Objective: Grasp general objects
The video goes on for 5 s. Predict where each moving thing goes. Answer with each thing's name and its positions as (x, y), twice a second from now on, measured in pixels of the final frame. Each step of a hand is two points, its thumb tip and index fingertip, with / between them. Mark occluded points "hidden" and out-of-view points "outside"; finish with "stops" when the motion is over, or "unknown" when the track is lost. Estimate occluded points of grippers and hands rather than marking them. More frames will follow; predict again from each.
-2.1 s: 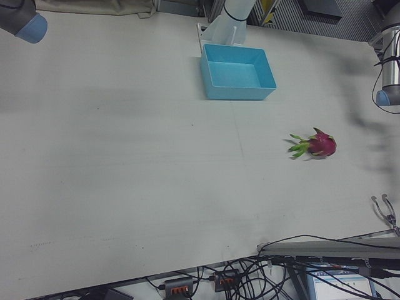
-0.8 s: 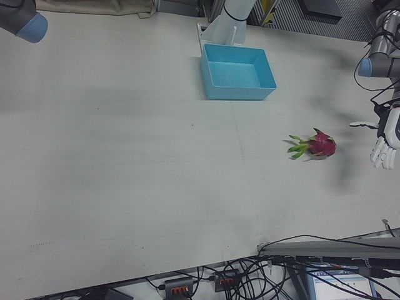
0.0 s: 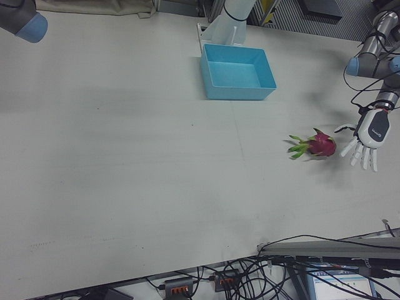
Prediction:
dragon fruit: (316, 144) (316, 144) (316, 144) (316, 143) (315, 141) (313, 142) (312, 143) (311, 144) (312, 146) (309, 145) (306, 143)
five-fingered robot hand: (335, 131)/(342, 155) (331, 132)/(337, 158) (328, 133)/(331, 160) (325, 132)/(329, 159) (323, 128)/(331, 152) (327, 132)/(330, 152) (331, 136)/(330, 152) (330, 139)/(328, 155) (323, 139)/(323, 164) (319, 138)/(315, 162) (316, 137)/(307, 160)

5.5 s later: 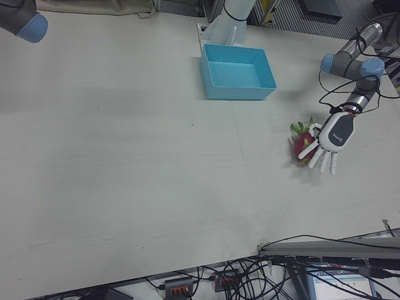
dragon fruit: (304, 142) (295, 141) (287, 139) (287, 141) (289, 142) (289, 142) (290, 142) (292, 142) (298, 144) (298, 141) (294, 136)
five-fingered robot hand: (312, 136)/(299, 157) (308, 127)/(299, 157) (303, 118)/(299, 156) (290, 112)/(283, 150) (279, 108)/(270, 146) (283, 112)/(277, 151) (285, 115)/(277, 153) (288, 120)/(277, 154) (295, 129)/(278, 154) (296, 130)/(278, 154) (292, 127)/(278, 154)

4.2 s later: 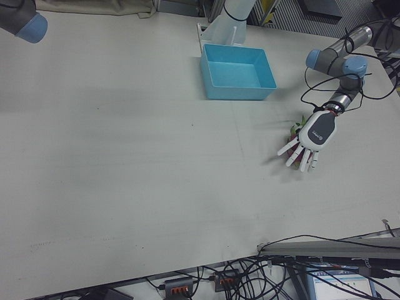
dragon fruit: (301, 144) (297, 139) (294, 136) (295, 137) (294, 137) (292, 136) stops
five-fingered robot hand: (298, 132)/(278, 154) (294, 129)/(278, 154) (293, 127)/(278, 153) (295, 127)/(280, 150) (296, 127)/(282, 147) (295, 125)/(286, 141) (295, 124)/(290, 136) (293, 123)/(289, 137) (290, 123)/(285, 143) (288, 123)/(281, 148) (289, 123)/(280, 150)

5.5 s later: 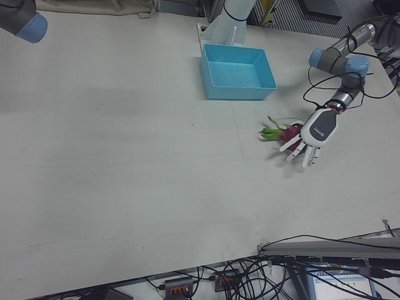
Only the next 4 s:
dragon fruit: (290, 136) (290, 135) (291, 134) (286, 127) (278, 117) (271, 107) (264, 92) (257, 75) (251, 63)
five-fingered robot hand: (291, 124)/(280, 151) (290, 123)/(284, 149) (289, 122)/(287, 146) (284, 116)/(284, 139) (277, 106)/(275, 128) (270, 97)/(266, 118) (264, 82)/(259, 104) (259, 65)/(252, 89) (253, 52)/(244, 75)

